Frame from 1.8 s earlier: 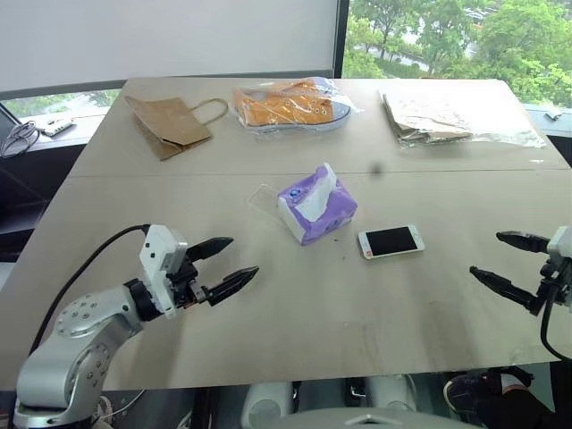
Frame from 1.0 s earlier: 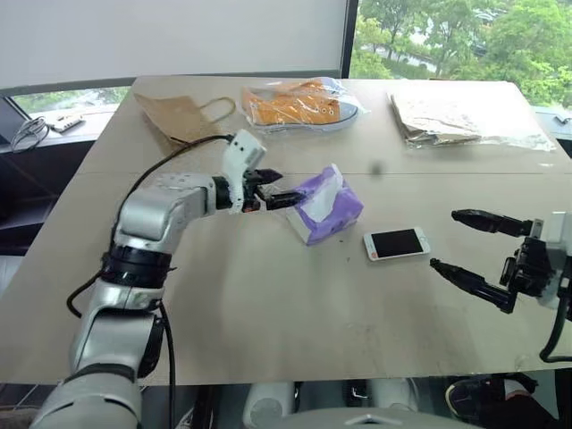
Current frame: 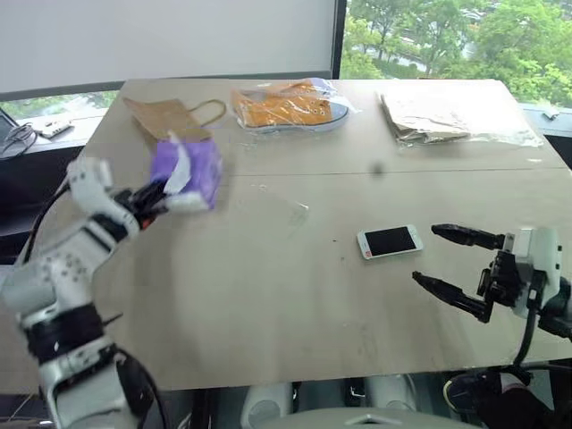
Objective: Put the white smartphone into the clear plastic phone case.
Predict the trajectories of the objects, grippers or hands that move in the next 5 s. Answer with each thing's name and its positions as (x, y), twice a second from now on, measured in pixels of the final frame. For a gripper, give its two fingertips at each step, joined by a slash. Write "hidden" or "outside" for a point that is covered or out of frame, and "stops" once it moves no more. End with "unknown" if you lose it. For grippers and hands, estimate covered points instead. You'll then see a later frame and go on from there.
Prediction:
purple tissue pack: (185, 174) (158, 200) (148, 209) stops
clear plastic phone case: (278, 207) (288, 204) (280, 206) (280, 206) (275, 206) (267, 228) (288, 249) (307, 256) stops
left gripper: (166, 181)/(170, 189) (116, 158)/(125, 161) (263, 161)/(278, 192) (273, 198)/(277, 213) (272, 213)/(271, 219) (264, 235)/(264, 241) (285, 259)/(285, 265) (307, 266)/(308, 277) (314, 260)/(315, 285) (294, 243)/(303, 281) (274, 246)/(288, 290)
right gripper: (432, 228)/(412, 274) (424, 228)/(408, 273) (428, 231)/(410, 276) (435, 237)/(412, 282) (438, 241)/(412, 285) (437, 239)/(410, 282) (433, 236)/(407, 279) (433, 239)/(410, 282) (438, 245)/(418, 291) (425, 234)/(414, 278) (406, 221)/(403, 260)

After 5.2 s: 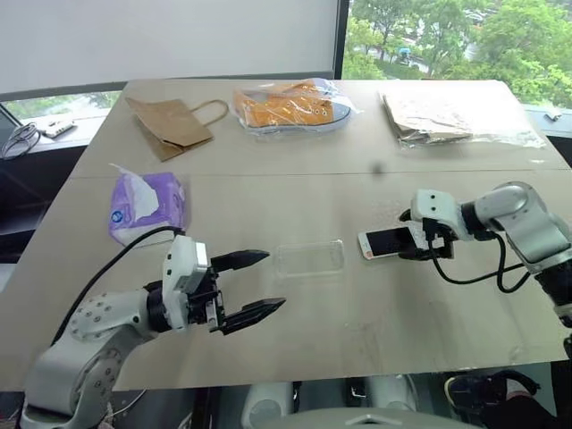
purple tissue pack: (148, 209) (148, 209) (147, 210) (146, 211) (144, 212) (140, 213) (137, 214) (137, 214) (137, 214) (146, 211) (153, 209)
clear plastic phone case: (309, 258) (309, 258) (309, 259) (308, 259) (307, 260) (306, 262) (305, 265) (307, 270) (307, 270) (311, 267) (316, 266)
white smartphone: (391, 242) (391, 242) (374, 242) (356, 242) (334, 246) (326, 252) (319, 259) (322, 261) (322, 261) (326, 260) (329, 259)
left gripper: (270, 254)/(286, 299) (266, 256)/(286, 299) (258, 260)/(276, 302) (251, 264)/(266, 305) (245, 268)/(259, 309) (243, 269)/(258, 309) (245, 269)/(258, 309) (251, 267)/(265, 307) (252, 270)/(264, 303) (272, 275)/(274, 282) (278, 273)/(280, 279)
right gripper: (399, 218)/(399, 256) (391, 216)/(399, 252) (377, 220)/(381, 255) (363, 224)/(362, 258) (344, 230)/(343, 262) (337, 235)/(341, 265) (331, 239)/(338, 269) (330, 228)/(339, 266) (360, 240)/(358, 245) (366, 249)/(365, 254) (366, 256)/(364, 259)

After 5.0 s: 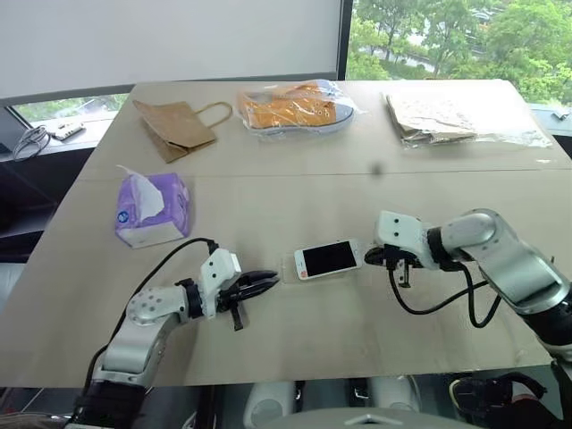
clear plastic phone case: (316, 266) (316, 266) (324, 265) (325, 268) (324, 270) stops
white smartphone: (329, 259) (329, 259) (338, 257) (340, 263) stops
left gripper: (278, 273)/(280, 279) (279, 272)/(281, 278) (288, 266)/(290, 273) (287, 271)/(290, 278) (286, 278)/(289, 284) (285, 277)/(287, 284) (284, 276)/(286, 283) (283, 276)/(285, 283) (283, 276)/(285, 283) (290, 271)/(292, 277) (290, 271)/(292, 277)
right gripper: (366, 256)/(364, 259) (348, 239)/(346, 243) (330, 243)/(330, 248) (326, 248)/(326, 253) (320, 248)/(319, 253) (324, 262)/(324, 267) (326, 266)/(325, 271) (325, 263)/(324, 268) (335, 247)/(333, 251) (390, 243)/(389, 248) (379, 260)/(377, 264)

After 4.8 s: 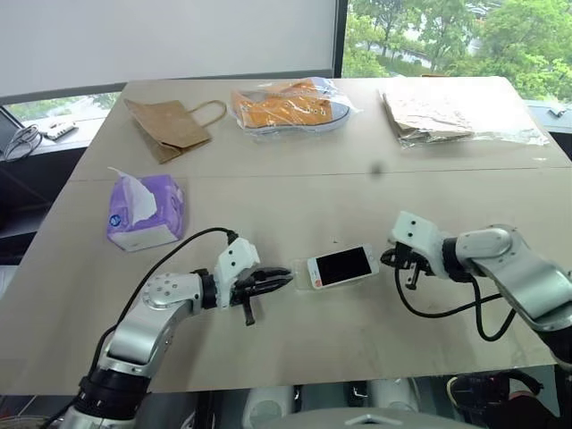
white smartphone: (342, 266) (338, 268) (330, 270) (325, 270) (321, 267) stops
left gripper: (291, 271)/(293, 277) (289, 272)/(290, 278) (289, 270)/(290, 277) (287, 269)/(289, 276) (284, 263)/(286, 269) (282, 248)/(285, 255) (307, 255)/(309, 260) (313, 257)/(315, 262) (317, 258)/(318, 264) stops
right gripper: (382, 256)/(380, 260) (374, 265)/(373, 270) (367, 270)/(366, 274) (361, 272)/(360, 277) (356, 270)/(355, 275) (362, 261)/(361, 265) (378, 261)/(377, 266) (365, 252)/(363, 257) (356, 248)/(355, 252) stops

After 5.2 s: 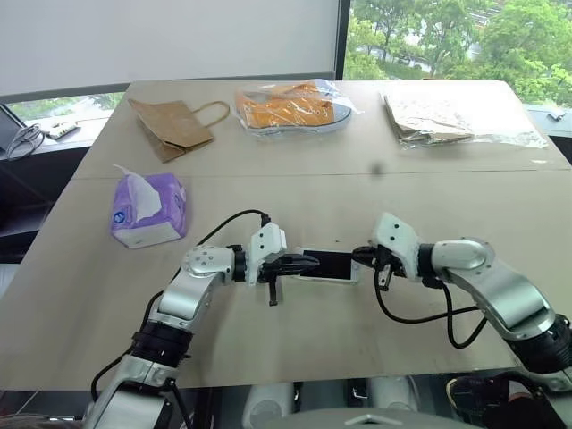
left gripper: (318, 259)/(320, 265) (318, 259)/(320, 265) (316, 261)/(318, 266) (315, 262)/(317, 267) (309, 260)/(311, 265) (292, 256)/(294, 261) (289, 261)/(291, 265) (287, 260)/(289, 265) (290, 251)/(292, 255) (300, 253)/(302, 257) (308, 261)/(310, 265)
right gripper: (352, 252)/(351, 256) (352, 256)/(351, 260) (348, 256)/(347, 260) (342, 256)/(341, 260) (348, 258)/(347, 263) (369, 263)/(368, 267) (364, 272)/(363, 276) (358, 271)/(357, 276) (364, 264)/(363, 269) (359, 254)/(357, 258) (344, 250)/(343, 255)

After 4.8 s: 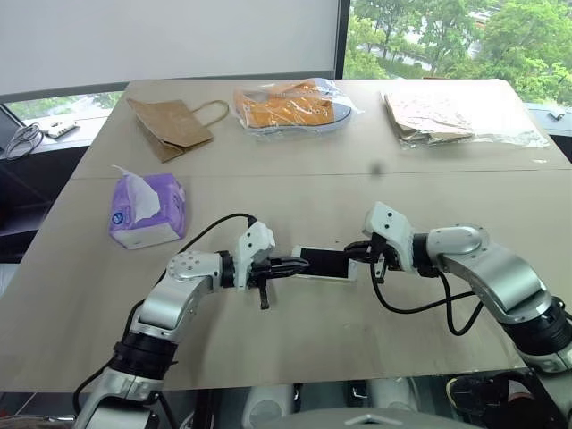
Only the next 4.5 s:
left gripper: (307, 261)/(309, 265) (308, 260)/(310, 265) (307, 261)/(308, 265) (306, 262)/(308, 267) (306, 263)/(307, 267) (309, 260)/(310, 264) (308, 260)/(310, 264) (307, 260)/(309, 264) (290, 232)/(299, 243) (249, 242)/(274, 264)
right gripper: (345, 248)/(344, 253) (343, 253)/(342, 257) (340, 255)/(339, 259) (336, 257)/(335, 261) (334, 257)/(333, 261) (344, 263)/(343, 267) (346, 266)/(345, 270) (344, 267)/(343, 271) (369, 230)/(357, 252) (434, 244)/(407, 273)

